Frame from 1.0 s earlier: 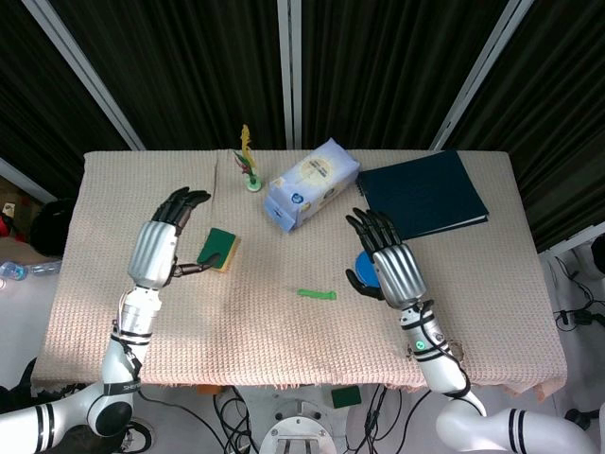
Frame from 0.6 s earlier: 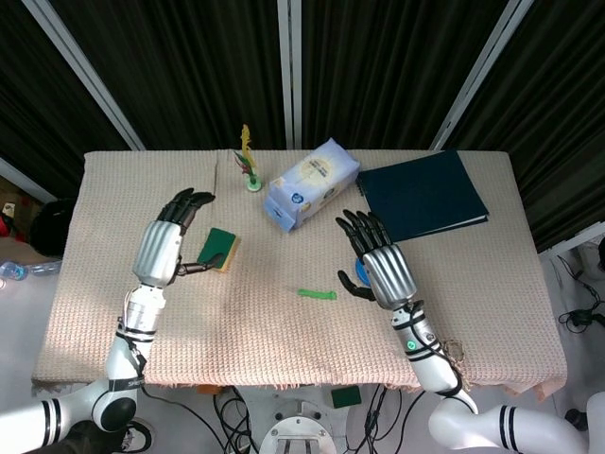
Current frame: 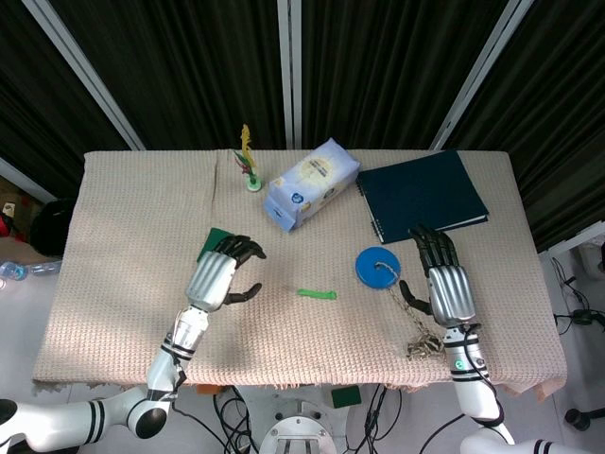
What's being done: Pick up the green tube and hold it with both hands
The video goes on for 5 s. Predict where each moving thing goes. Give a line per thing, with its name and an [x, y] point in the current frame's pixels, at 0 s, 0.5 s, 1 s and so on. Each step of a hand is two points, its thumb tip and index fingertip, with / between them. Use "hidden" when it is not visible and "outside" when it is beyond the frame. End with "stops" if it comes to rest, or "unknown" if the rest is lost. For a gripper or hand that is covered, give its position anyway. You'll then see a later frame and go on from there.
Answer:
green tube: [317, 294] [317, 294] [317, 294] [317, 294] [317, 294] [317, 294] [317, 294] [315, 290] [301, 273] [283, 248] [281, 245]
left robot hand: [260, 285]/[265, 257] [298, 308]/[305, 287] [304, 302]/[312, 282] [305, 299]/[310, 284] [305, 298]/[308, 287] [305, 297]/[306, 289] [305, 295]/[306, 289] [303, 291]/[305, 285] [292, 276]/[294, 269] [276, 252]/[277, 244] [274, 248]/[276, 241]
right robot hand: [402, 281]/[410, 230] [433, 279]/[449, 229] [431, 279]/[446, 229] [432, 279]/[446, 229] [430, 281]/[443, 230] [427, 282]/[440, 232] [427, 282]/[440, 232] [422, 283]/[434, 234] [397, 284]/[407, 234] [343, 282]/[356, 230] [307, 286]/[307, 243]

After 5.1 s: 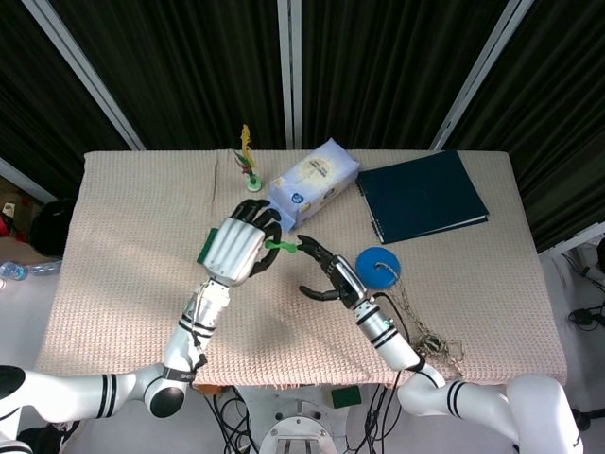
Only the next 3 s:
green tube: [281, 246] [281, 248] [283, 251] [285, 255] [286, 255] [287, 256] [291, 257]
right robot hand: [301, 288]/[298, 247] [296, 278]/[292, 249] [297, 271]/[293, 248] [298, 267]/[295, 249] [299, 266]/[298, 255] [301, 267]/[302, 259] [310, 265]/[312, 258]

